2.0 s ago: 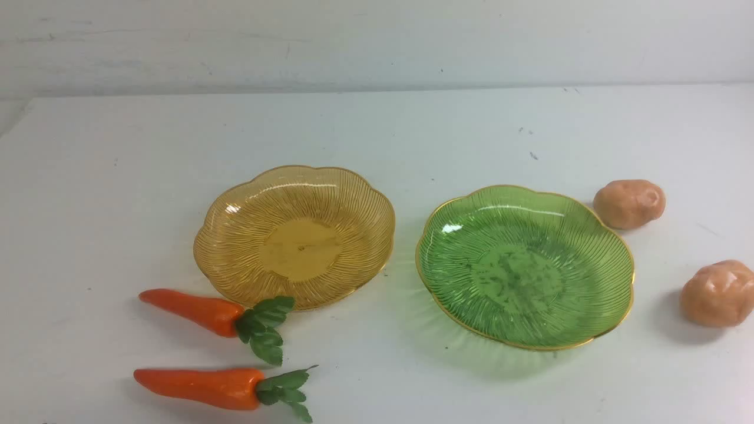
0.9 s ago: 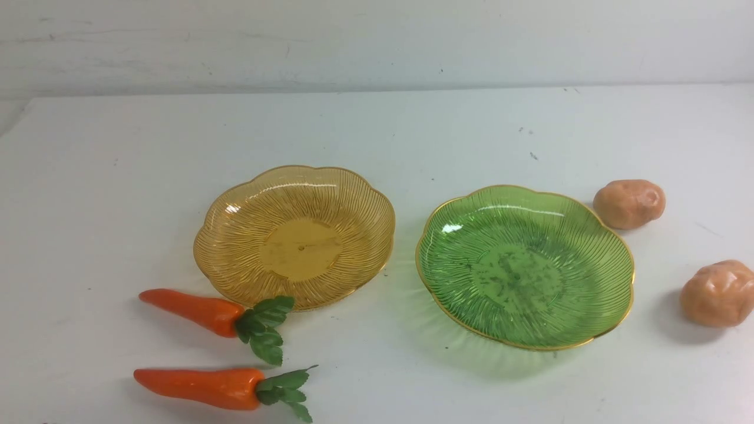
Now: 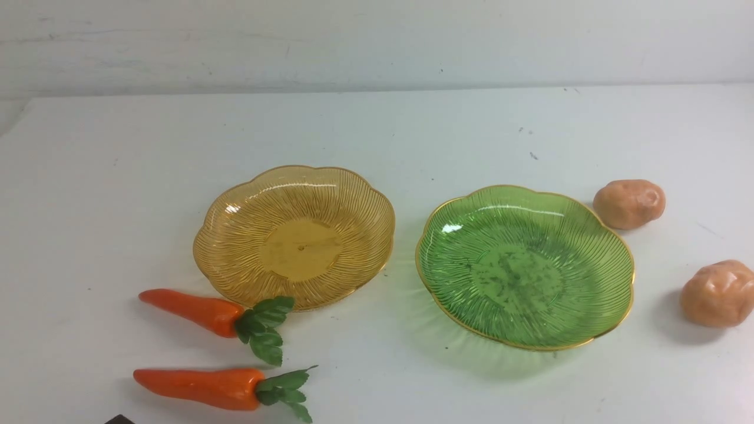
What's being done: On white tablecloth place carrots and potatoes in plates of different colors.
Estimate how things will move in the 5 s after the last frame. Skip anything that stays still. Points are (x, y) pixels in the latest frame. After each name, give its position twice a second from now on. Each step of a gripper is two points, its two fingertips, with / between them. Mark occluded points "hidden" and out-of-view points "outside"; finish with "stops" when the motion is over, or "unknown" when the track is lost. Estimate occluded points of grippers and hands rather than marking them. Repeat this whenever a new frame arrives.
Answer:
orange carrot with leaves: (222, 390) (222, 390) (222, 390) (222, 390) (222, 390) (222, 337) (240, 283) (311, 236) stops
robot's left gripper: outside (46, 325)/(46, 325) (123, 395)/(123, 396) (175, 407)/(183, 410) (207, 387)/(227, 413) (230, 401)/outside (264, 203)/(280, 219) (282, 205)/(320, 232) (132, 311)/(132, 311) (136, 304)/(152, 315) (177, 296)/(185, 324)
robot's right gripper: outside outside (737, 344)/(737, 344) (718, 361)/(718, 361) (718, 357)/(718, 357) (718, 356)/(718, 356) (717, 356)/(717, 356) (717, 366)/(717, 366) stops

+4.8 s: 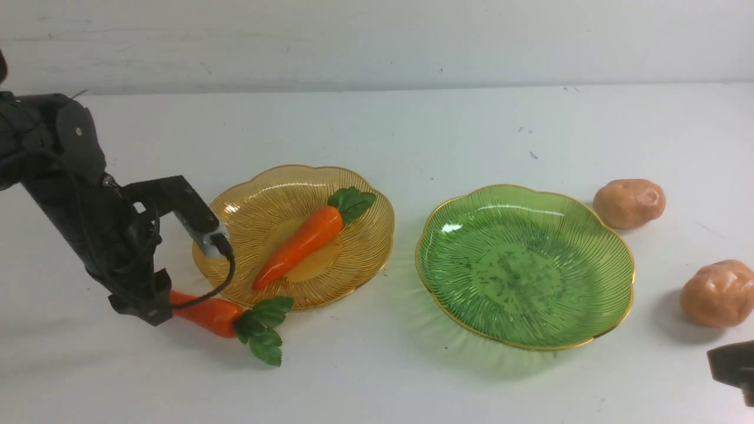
orange carrot with leaves: (316, 237) (318, 231) (319, 228) (319, 228) (324, 222) (331, 212) (336, 206) (336, 208) (322, 222) (315, 227) (315, 227)
orange carrot with leaves: (219, 319) (219, 312) (211, 325) (206, 335) (199, 285) (186, 201) (219, 154) (288, 176) (290, 223) (284, 233) (284, 233)
amber scalloped plate: (295, 237) (299, 231) (300, 228) (300, 228) (306, 222) (315, 211) (320, 205) (319, 206) (301, 222) (293, 228) (293, 228)
robot's left gripper: (171, 285)/(179, 316) (178, 303)/(184, 323) (149, 357)/(149, 358) (162, 336)/(173, 341) (168, 355)/(200, 371) (168, 320)/(181, 326) (208, 159)/(222, 163) (276, 205)/(302, 214) (265, 279)/(289, 287) (264, 284)/(284, 288) (233, 208)/(235, 208)
robot's right gripper: (717, 367)/(717, 367) (717, 363)/(717, 363) (717, 363)/(717, 363) (717, 366)/(717, 366) (717, 364)/(717, 364) (717, 362)/(717, 362) (712, 362)/(712, 362) (712, 365)/(712, 365) (712, 370)/(712, 370) (712, 371)/(712, 371) (748, 308)/(748, 308)

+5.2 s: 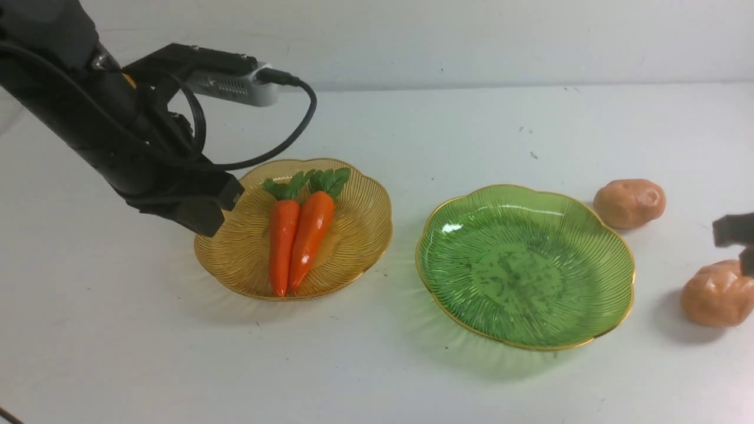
brown potato: (719, 293) (719, 293) (726, 297) (729, 277) (563, 203) (531, 251) stops
brown potato: (629, 204) (629, 204) (629, 204) (629, 204) (629, 204) (629, 204) (629, 204) (629, 204) (629, 204) (648, 170) (646, 148)
robot's right gripper: (742, 260)/(748, 261) (701, 256)/outside (692, 301)/outside (689, 218)/(751, 229) (519, 229)/(567, 225) (509, 250)/(568, 241) (629, 149)/(638, 149) (613, 170)/(657, 193) (614, 180)/(651, 221) (611, 194)/(647, 222) (589, 123)/(637, 133)

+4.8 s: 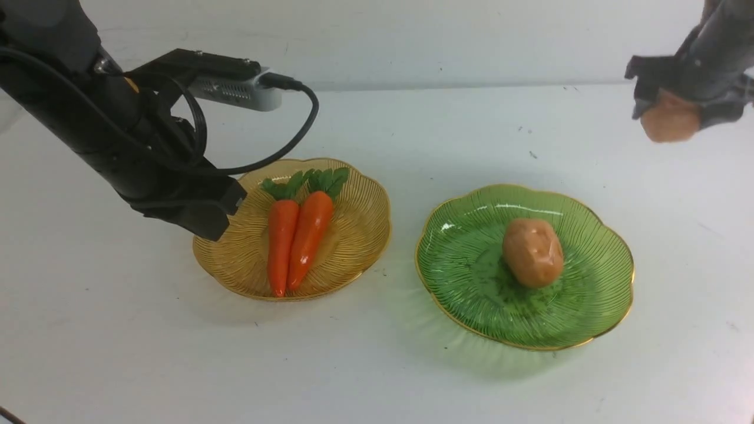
brown potato: (533, 253) (533, 253) (509, 260) stops
brown potato: (673, 115) (606, 196) (564, 239) stops
robot's left gripper: (221, 233)/(221, 233) (221, 233)/(221, 233) (221, 233)/(221, 233) (221, 233)/(221, 233) (221, 233)/(221, 233) (216, 233)/(216, 233) (215, 233)/(215, 233) (215, 233)/(215, 233) (204, 217)/(204, 217) (51, 312)/(51, 312) (98, 334)/(98, 334)
robot's right gripper: (632, 123)/(680, 135) (556, 225)/(604, 217) (529, 242)/(586, 234) (592, 129)/(633, 125) outside outside outside outside outside stops

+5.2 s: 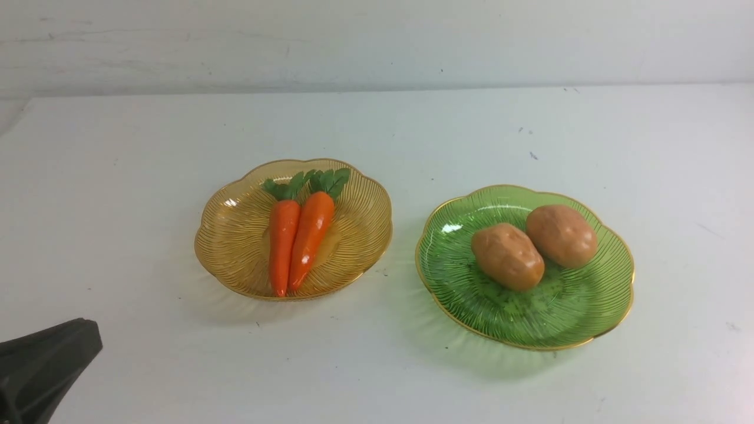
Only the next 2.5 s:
robot's left gripper: (87, 338)/(87, 338) outside outside outside outside outside

